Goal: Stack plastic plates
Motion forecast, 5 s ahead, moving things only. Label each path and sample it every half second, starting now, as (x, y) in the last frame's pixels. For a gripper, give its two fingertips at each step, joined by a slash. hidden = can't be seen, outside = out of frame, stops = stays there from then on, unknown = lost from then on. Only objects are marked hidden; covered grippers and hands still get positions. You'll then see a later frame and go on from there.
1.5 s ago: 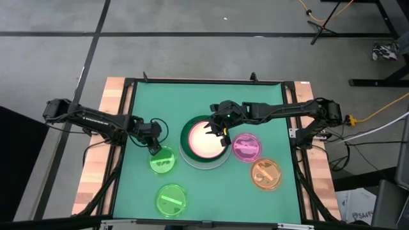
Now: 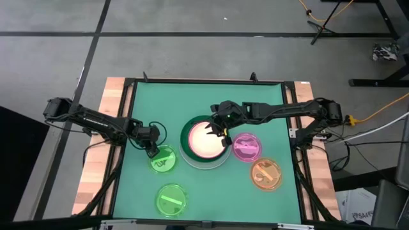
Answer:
translucent green plate: (162, 159) (163, 159) (163, 159) (169, 164) (184, 159) (200, 146) (209, 138) stops
robot's left gripper: (154, 147)/(156, 150) (154, 147)/(156, 150) (155, 148)/(156, 149) (161, 151)/(161, 151) (176, 143)/(176, 143) (196, 132)/(196, 132) (199, 129)/(199, 129) (198, 128)/(199, 128) (198, 128)/(199, 129) (198, 125)/(199, 126) (198, 128)/(199, 130)
robot's right gripper: (207, 133)/(206, 128) (210, 132)/(209, 128) (219, 129)/(218, 125) (230, 123)/(229, 119) (240, 122)/(239, 118) (241, 122)/(240, 117) (241, 122)/(240, 117) (240, 122)/(240, 117) (242, 122)/(241, 118) (251, 126)/(250, 122) (251, 133)/(250, 130)

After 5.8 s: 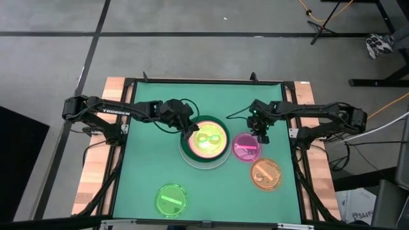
translucent purple plate: (246, 148) (246, 148) (246, 148) (251, 149) (248, 145) (233, 132) (218, 126) (211, 128) (210, 132) stops
robot's left gripper: (198, 127)/(199, 129) (198, 127)/(199, 129) (198, 127)/(199, 129) (198, 127)/(199, 129) (198, 127)/(199, 129) (198, 131)/(199, 133) (193, 152)/(193, 154) (179, 171)/(179, 173) (169, 183)/(170, 186) (165, 188)/(166, 191) (163, 191)/(163, 193)
robot's right gripper: (252, 136)/(251, 132) (254, 138)/(254, 135) (254, 139)/(254, 136) (254, 137)/(254, 137) (250, 131)/(250, 131) (238, 116)/(238, 116) (222, 108)/(222, 108) (214, 119)/(214, 119) stops

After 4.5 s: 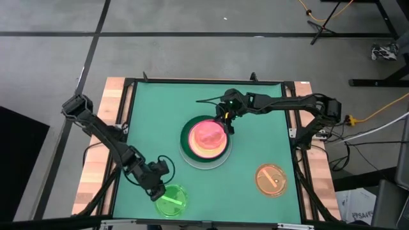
robot's right gripper: (214, 121)/(214, 120) (214, 121)/(214, 119) (215, 119)/(214, 118) (215, 120)/(215, 118) (221, 113)/(221, 111) (220, 121)/(220, 119) (217, 129)/(216, 127) stops

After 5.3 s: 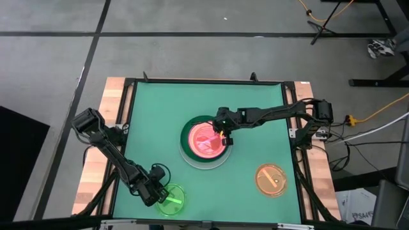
translucent green plate: (170, 200) (172, 200) (177, 195) (193, 176) (205, 147) (208, 134) (208, 137) stops
robot's left gripper: (160, 188)/(161, 190) (161, 190)/(161, 190) (166, 185)/(166, 185) (182, 165)/(182, 165) (195, 134)/(195, 134) (196, 126)/(196, 126) (196, 129)/(196, 129) (196, 129)/(197, 130) (196, 134)/(197, 135) (191, 134)/(192, 136) (193, 130)/(194, 132)
robot's right gripper: (216, 130)/(216, 128) (217, 131)/(217, 129) (227, 126)/(227, 124) (230, 134)/(230, 132) (232, 147)/(231, 144) stops

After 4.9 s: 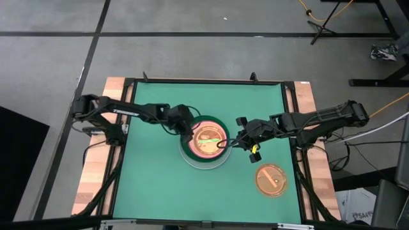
robot's left gripper: (193, 133)/(194, 135) (189, 127)/(189, 129) (182, 135)/(182, 138) (181, 140)/(181, 144) stops
robot's right gripper: (233, 146)/(232, 143) (234, 146)/(233, 144) (247, 145)/(246, 139) (259, 155)/(256, 148) (261, 165)/(258, 160) (266, 167)/(262, 162) (267, 168)/(263, 163) (266, 169)/(262, 163) (266, 168)/(262, 163) (264, 166)/(263, 164) (259, 167)/(259, 167)

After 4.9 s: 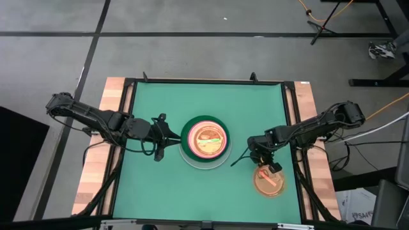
translucent orange plate: (268, 181) (258, 182) (234, 171) (212, 155) (210, 136) (209, 139) stops
robot's left gripper: (181, 138)/(181, 142) (181, 138)/(181, 142) (181, 138)/(181, 142) (181, 136)/(182, 139) (181, 136)/(182, 139) (181, 136)/(181, 139) (181, 136)/(181, 139) (181, 136)/(181, 139) (181, 136)/(181, 139) (179, 134)/(179, 137) (168, 124)/(168, 128)
robot's right gripper: (259, 167)/(259, 167) (251, 168)/(251, 168) (232, 163)/(232, 163) (217, 136)/(217, 136) (220, 122)/(220, 122) (219, 126)/(219, 126) (219, 127)/(219, 127) (219, 127)/(219, 127) (218, 129)/(220, 125) (218, 131)/(219, 127) (226, 125)/(226, 120)

